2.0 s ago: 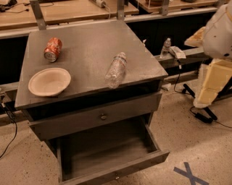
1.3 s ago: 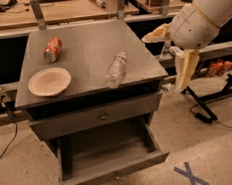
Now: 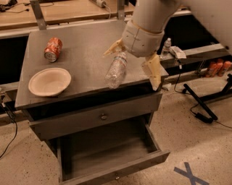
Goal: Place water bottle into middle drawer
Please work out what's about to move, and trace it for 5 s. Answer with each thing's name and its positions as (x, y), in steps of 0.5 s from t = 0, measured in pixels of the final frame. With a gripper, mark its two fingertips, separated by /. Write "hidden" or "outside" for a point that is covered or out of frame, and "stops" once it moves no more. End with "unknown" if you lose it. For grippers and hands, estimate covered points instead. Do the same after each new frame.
clear plastic water bottle: (116, 71) (116, 71) (116, 71) (116, 71) (116, 71) (118, 71) (122, 69) (122, 68) (128, 60) (140, 57) (142, 58)
robot gripper with yellow fingers: (103, 56)/(155, 90) (101, 57)/(154, 86) (100, 58)/(153, 83) (99, 59)/(152, 79) (97, 61)/(149, 73) (103, 66)/(141, 75) (111, 72)/(130, 76) (111, 72)/(130, 75) (117, 64)/(136, 69) (128, 61)/(147, 66) (130, 62)/(148, 67)

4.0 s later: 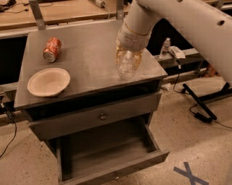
clear plastic water bottle: (128, 60) (140, 57) (142, 58) (138, 61) (138, 64) (135, 72) (135, 78) (138, 80) (135, 89) (131, 96) (130, 95)
robot gripper with yellow fingers: (117, 64)/(136, 69) (128, 61)/(147, 66) (130, 62)/(148, 67) (129, 65)/(144, 69) (129, 69)/(142, 72) (127, 79)/(139, 79) (127, 87)/(138, 84) (131, 91)/(139, 87) (129, 100)/(136, 94) (128, 108)/(133, 100) (126, 109)/(132, 99)

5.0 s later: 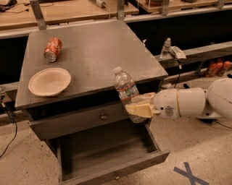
clear plastic water bottle: (130, 95) (129, 106) (129, 117) (129, 127) (130, 134) (131, 142) (132, 144) (132, 145) (128, 146) (123, 148) (118, 149)
robot gripper with yellow fingers: (126, 109)/(132, 99) (129, 119)/(133, 107) (133, 129)/(133, 114) (136, 137)/(134, 121) (139, 142)/(137, 128) (142, 148)/(139, 135) (144, 149)/(140, 138) (143, 149)/(140, 138) (139, 151)/(136, 140) (133, 153)/(131, 142) (128, 154)/(127, 143)

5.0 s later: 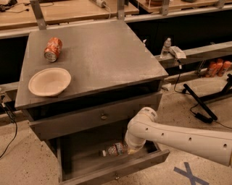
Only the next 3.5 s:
clear plastic water bottle: (118, 149) (117, 148) (116, 146) (115, 146) (116, 147) (119, 148) (123, 149) (125, 149)
robot gripper with yellow fingers: (128, 154)/(127, 143) (127, 152)/(125, 142) (125, 151)/(124, 141) (125, 150)/(123, 139) (125, 152)/(123, 137) (129, 153)/(125, 134) (133, 155)/(128, 131) (136, 155)/(130, 129)

